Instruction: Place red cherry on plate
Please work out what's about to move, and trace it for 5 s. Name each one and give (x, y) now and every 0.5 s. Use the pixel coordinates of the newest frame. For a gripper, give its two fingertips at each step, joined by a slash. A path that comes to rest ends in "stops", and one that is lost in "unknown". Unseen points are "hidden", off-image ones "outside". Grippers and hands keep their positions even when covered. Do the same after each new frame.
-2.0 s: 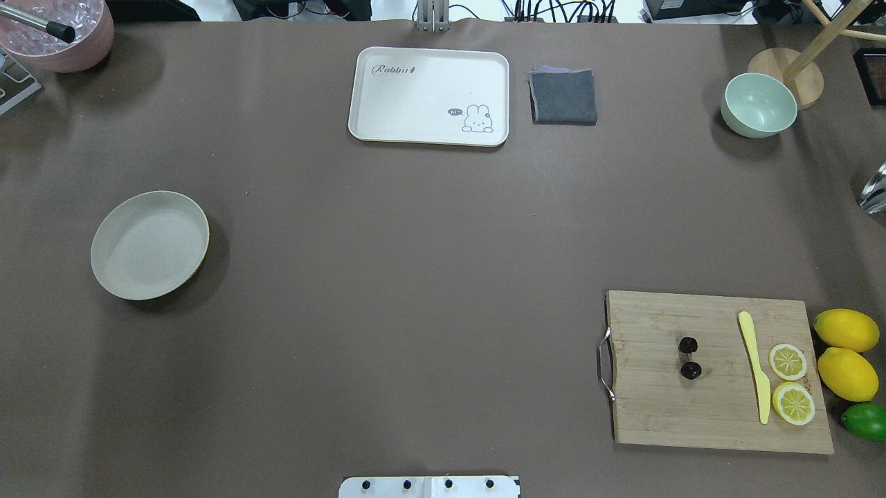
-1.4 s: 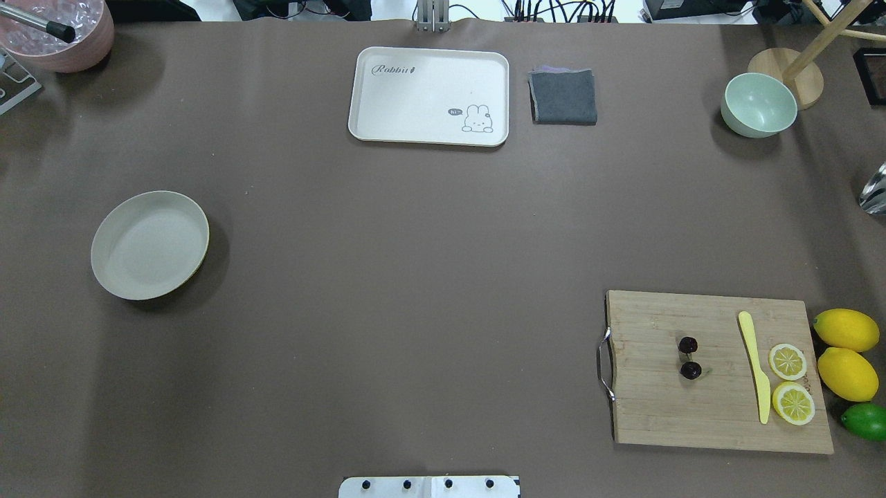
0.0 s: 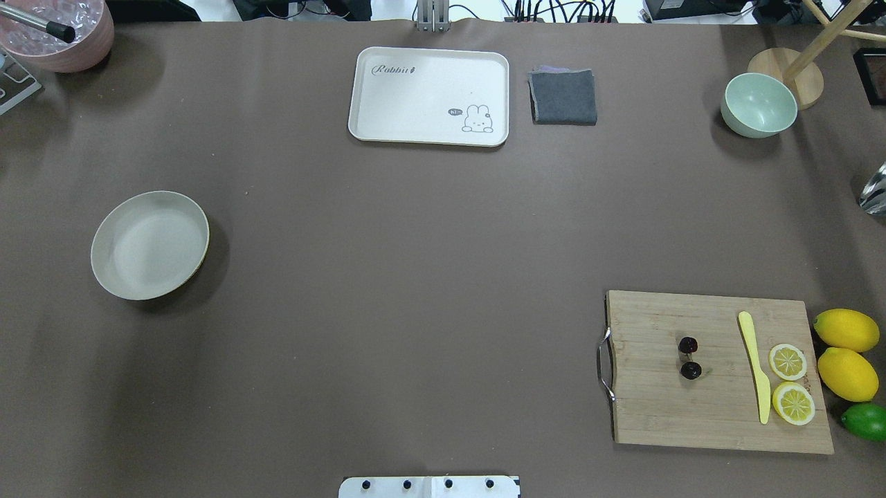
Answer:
round cream plate: (150, 245) (150, 245) (150, 245) (150, 245) (150, 245) (150, 245) (154, 246) (167, 249) (170, 251) (198, 229) (259, 176)
robot's left gripper: outside outside (26, 226)/(63, 233) (51, 226)/(88, 230) (66, 233)/(104, 237) (92, 239)/(128, 242) (108, 238)/(134, 240) (122, 246)/(125, 246) (119, 253)/(121, 253) (141, 230)/(143, 230) (211, 188)/(213, 187)

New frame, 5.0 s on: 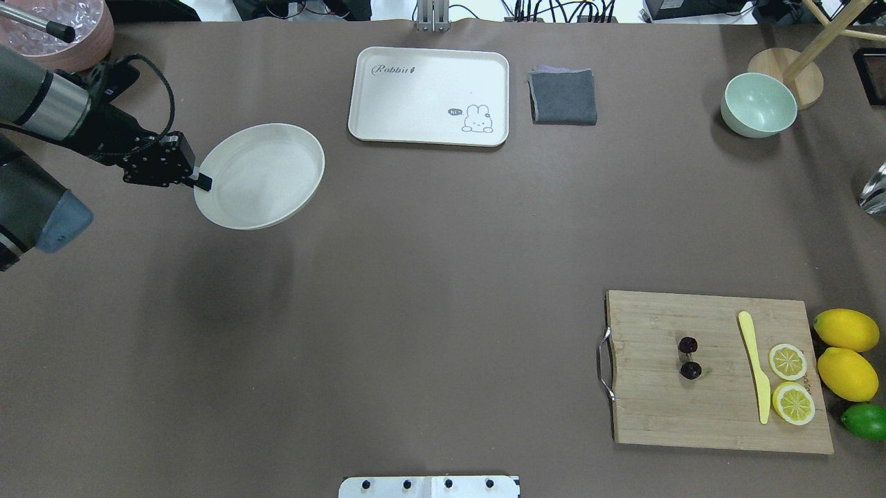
round cream plate: (259, 176) (343, 194) (404, 230) (427, 262) (424, 272) stops
robot's left gripper: (211, 188)/(213, 187) (305, 204)/(307, 203) (361, 242)/(364, 242) (374, 267)/(376, 266) (368, 272)/(371, 271) (363, 273)/(378, 271) (328, 247)/(374, 238) (205, 170)/(249, 157) (59, 147)/(101, 134) (15, 142)/(56, 132) outside/(38, 126)

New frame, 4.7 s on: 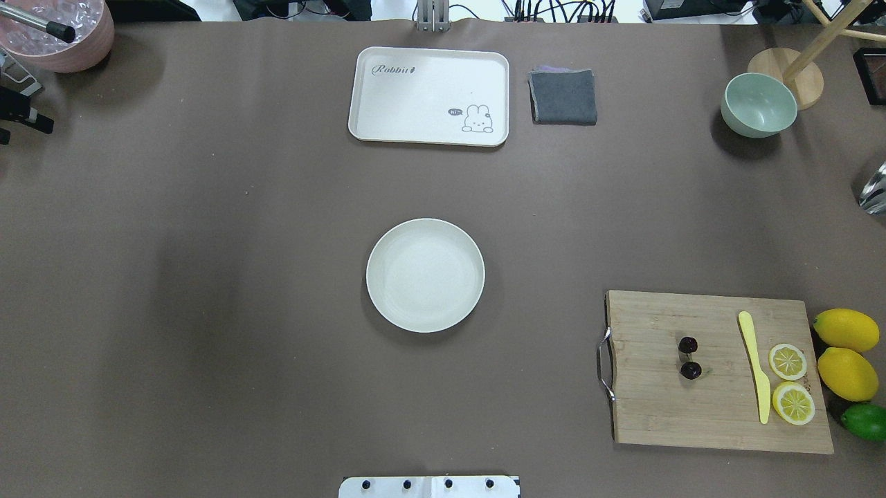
robot's left gripper: (9, 138)/(49, 129) outside/(27, 118) outside outside outside outside outside outside outside outside outside
robot's right gripper: outside (874, 211)/outside (857, 242)/outside (803, 281)/(868, 284) (736, 307)/(801, 308) (701, 312)/(758, 310) (675, 322)/(728, 321) (659, 334)/(707, 334) (670, 349)/(715, 347) (678, 355)/(712, 353) (688, 356)/(697, 356)

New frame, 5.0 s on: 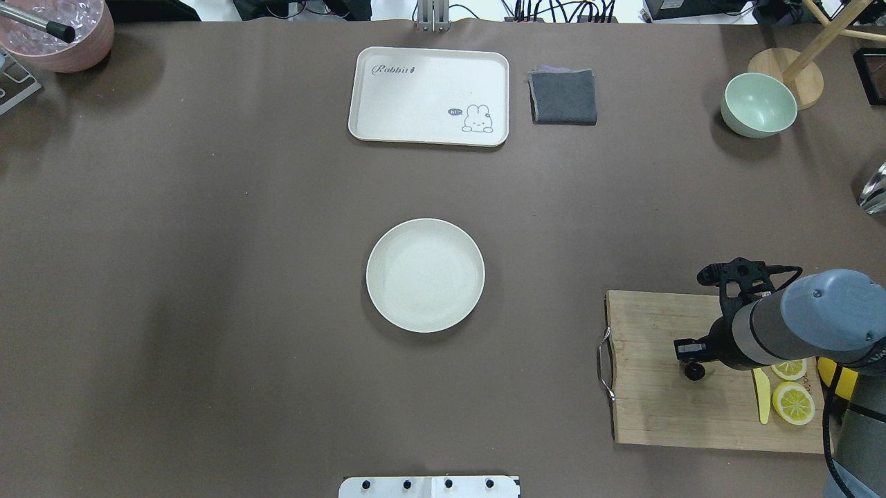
pair of dark red cherries: (692, 361) (691, 354) (669, 324) (634, 294) (544, 282) hidden hidden hidden hidden (440, 279) (440, 279)
robot's right gripper: (688, 356)/(697, 356) (688, 349)/(697, 349) (676, 314)/(685, 315) (614, 276)/(625, 277) (543, 275)/(553, 275) (489, 283)/(498, 283) (448, 276)/(457, 276) (440, 271)/(448, 272) (425, 269)/(452, 271) (413, 261)/(467, 266) (493, 255)/(551, 259)

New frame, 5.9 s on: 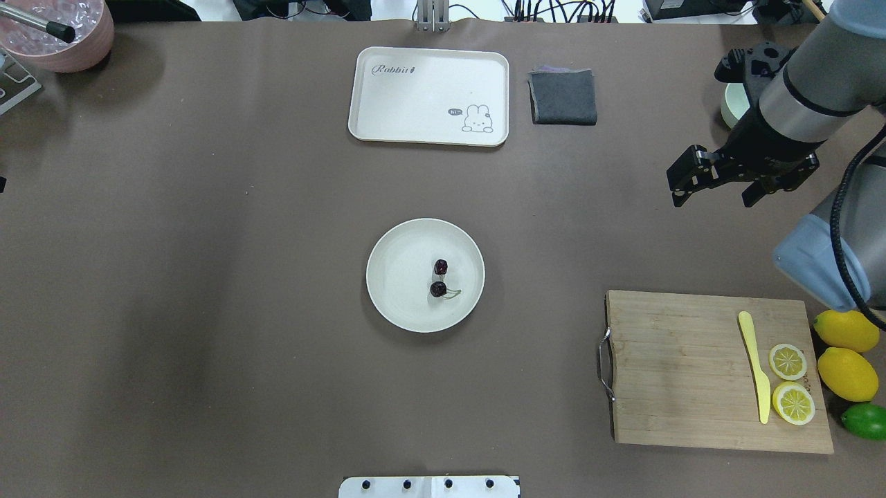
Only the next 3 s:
robot's left gripper: outside/(1, 187) outside outside outside outside outside outside
robot's right gripper: (679, 201)/(744, 200) (799, 175)/(861, 171) (868, 163)/outside outside outside outside outside

